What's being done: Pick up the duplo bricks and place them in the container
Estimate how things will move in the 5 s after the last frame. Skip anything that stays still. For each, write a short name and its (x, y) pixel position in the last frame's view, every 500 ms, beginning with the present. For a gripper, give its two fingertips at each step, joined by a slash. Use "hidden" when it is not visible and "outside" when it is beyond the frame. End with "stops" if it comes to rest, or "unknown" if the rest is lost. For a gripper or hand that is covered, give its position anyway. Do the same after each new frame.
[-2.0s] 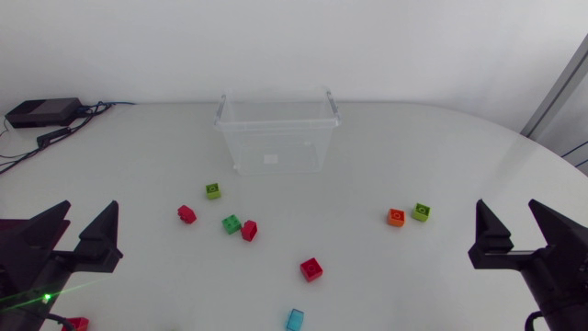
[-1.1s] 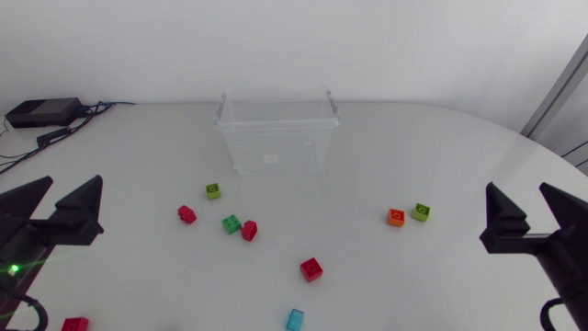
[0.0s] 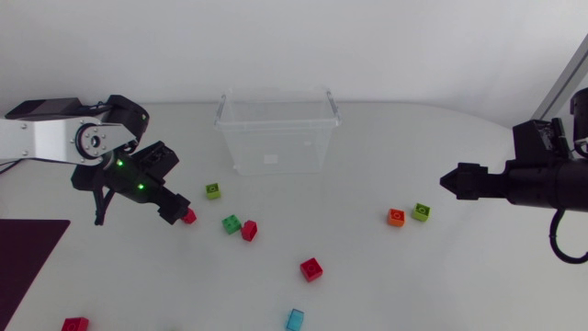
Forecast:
red duplo brick: (187, 214) hidden (186, 213) (189, 179) (204, 123) (229, 95) (253, 119) (267, 156) stops
lime green duplo brick: (421, 212) (421, 212) (421, 212) (421, 212) (421, 212) (420, 209) (412, 185) (383, 133) (345, 95) (315, 117) (304, 162)
robot's left gripper: (163, 199)/(188, 219) (177, 213)/(196, 232) (186, 212)/(195, 220) (184, 180)/(192, 188) (197, 110)/(208, 117) (230, 96)/(241, 101) (237, 94)/(258, 104) (189, 95)/(218, 109) (178, 154)/(200, 176) (189, 178)/(206, 201) (201, 180)/(214, 203)
robot's right gripper: (435, 186)/(475, 188) (426, 197)/(463, 201) (423, 202)/(458, 207) (415, 204)/(449, 210) (406, 211)/(436, 216) (411, 213)/(427, 215) (406, 194)/(418, 195) (375, 127)/(388, 126) (336, 98)/(349, 97) (306, 94)/(322, 91) (307, 100)/(338, 93)

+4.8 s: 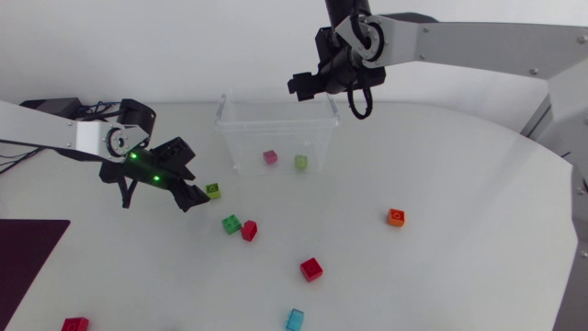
lime green duplo brick: (300, 162) (309, 163) (314, 164) stops
lime green duplo brick: (213, 191) (213, 191) (214, 191) (215, 165) (219, 106) (238, 84) (253, 123) (262, 145) stops
orange duplo brick: (396, 218) (396, 218) (396, 218) (396, 218) (396, 218) (398, 217) (401, 207) (392, 161) (359, 114) (327, 96) (308, 130)
robot's left gripper: (196, 181)/(210, 205) (207, 175)/(218, 199) (215, 190)/(218, 202) (209, 166)/(212, 176) (218, 107)/(226, 116) (238, 87)/(248, 93) (239, 95)/(258, 105) (209, 77)/(241, 96) (198, 166)/(219, 194) (212, 200)/(228, 230) (227, 213)/(240, 244)
robot's right gripper: (300, 99)/(327, 94) (327, 125)/(361, 116) (354, 189)/(386, 179) (374, 206)/(407, 203) (384, 218)/(416, 219) (386, 222)/(412, 223) (392, 220)/(405, 220) (387, 175)/(400, 174) (345, 113)/(359, 112) (318, 100)/(331, 99) (297, 105)/(317, 101)

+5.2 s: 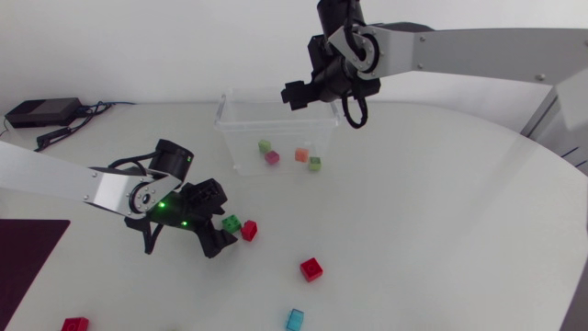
green duplo brick: (231, 224) (230, 221) (222, 202) (210, 150) (230, 105) (242, 78) hidden hidden (259, 154) stops
red duplo brick: (249, 231) (249, 231) (249, 231) (249, 231) hidden hidden hidden hidden (272, 159) (285, 124) (296, 97)
robot's left gripper: (224, 216)/(237, 246) (228, 210)/(239, 235) (223, 206)/(228, 216) (209, 145)/(216, 155) (230, 92)/(238, 100) (247, 90)/(255, 97) (217, 96)/(239, 112) (163, 127)/(187, 153) (161, 229)/(177, 269) (159, 271)/(169, 319) (154, 294)/outside
robot's right gripper: (292, 106)/(321, 100) (273, 179)/(306, 157) (264, 241)/(290, 212) (249, 244)/(272, 216) (244, 248)/(265, 220) (241, 244)/(260, 218) (245, 245)/(257, 228) (251, 236)/(258, 225) (276, 159)/(286, 151) (286, 101)/(298, 96) (294, 100)/(305, 97)

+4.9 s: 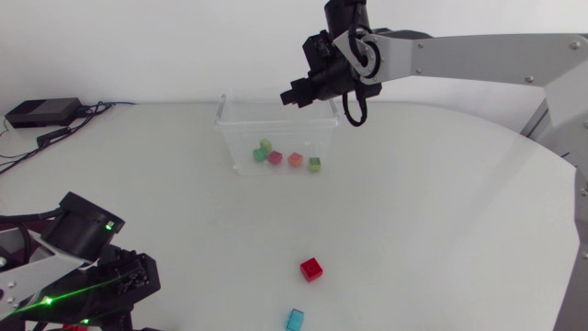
red duplo brick: (296, 97) hidden hidden hidden (306, 149) stops
lime green duplo brick: hidden hidden hidden (185, 306) (213, 232) (245, 144) (255, 109) hidden hidden (265, 165) (265, 165)
red duplo brick: (311, 269) (311, 269) (311, 269) (311, 269) (311, 269) (311, 269) (311, 269) (317, 247) (330, 192) (334, 149) (323, 122)
robot's left gripper: (156, 290)/outside (161, 308)/outside (164, 320)/outside (173, 325)/outside (205, 244)/(209, 254) (245, 141)/(252, 148) (256, 114)/(263, 119) (251, 113)/(268, 123) (230, 102)/(261, 121) (238, 162)/(260, 199) (262, 227)/(266, 278)
robot's right gripper: (293, 101)/(304, 97) (292, 113)/(305, 109) (290, 109)/(321, 99) (302, 199)/(337, 181) (308, 251)/(342, 228) (304, 279)/(334, 255) (304, 282)/(331, 259) (308, 279)/(323, 266) (337, 219)/(349, 212) (329, 134)/(343, 130) (314, 112)/(326, 109)

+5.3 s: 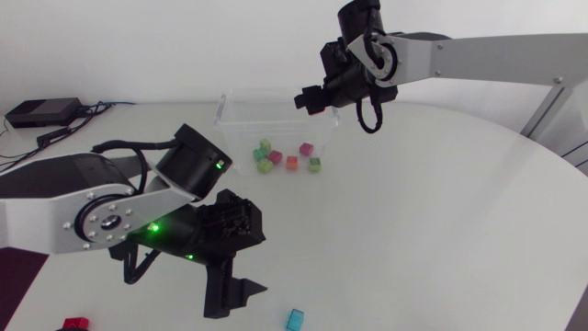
red duplo brick: (316, 107) (295, 142) stops
light blue duplo brick: (295, 320) (295, 320) (295, 320) (294, 311) (293, 303) (290, 243) (285, 128) hidden hidden hidden (249, 157)
robot's left gripper: (264, 244)/(264, 297) (278, 277)/outside (293, 287)/outside (297, 297)/outside (297, 321)/outside (298, 251)/(296, 268) (284, 112)/(291, 125) (276, 112)/(285, 120) (267, 96)/(276, 104) (239, 95)/(265, 114) (220, 123)/(249, 149)
robot's right gripper: (306, 110)/(324, 105) (354, 102)/(388, 97) (367, 191)/(399, 177) (364, 229)/(394, 206) (360, 276)/(387, 244) outside/(375, 299) outside outside outside (340, 274)/(344, 260) outside/(359, 304)

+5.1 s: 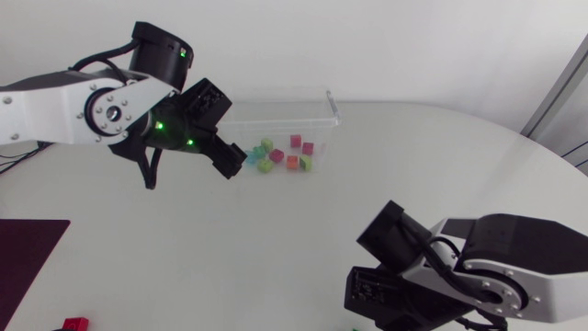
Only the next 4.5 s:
green duplo brick: (356, 329) hidden (346, 256) (331, 190) hidden hidden (288, 152) stops
robot's left gripper: (217, 135)/(246, 163) (195, 171)/(225, 202) (139, 158)/(179, 183) (99, 158)/(149, 177) (76, 166)/(131, 181) (68, 170)/(125, 183) (59, 175)/(119, 187) (39, 183)/(103, 192) (44, 190)/(105, 196) (52, 196)/(111, 200)
robot's right gripper: outside/(363, 317) outside/(359, 329) (358, 326)/(362, 309) (325, 201)/(334, 189) (311, 125)/(322, 119) (305, 111)/(316, 105) (309, 101)/(341, 88) (361, 179)/(397, 161) (398, 272)/(427, 244) outside/(445, 307)

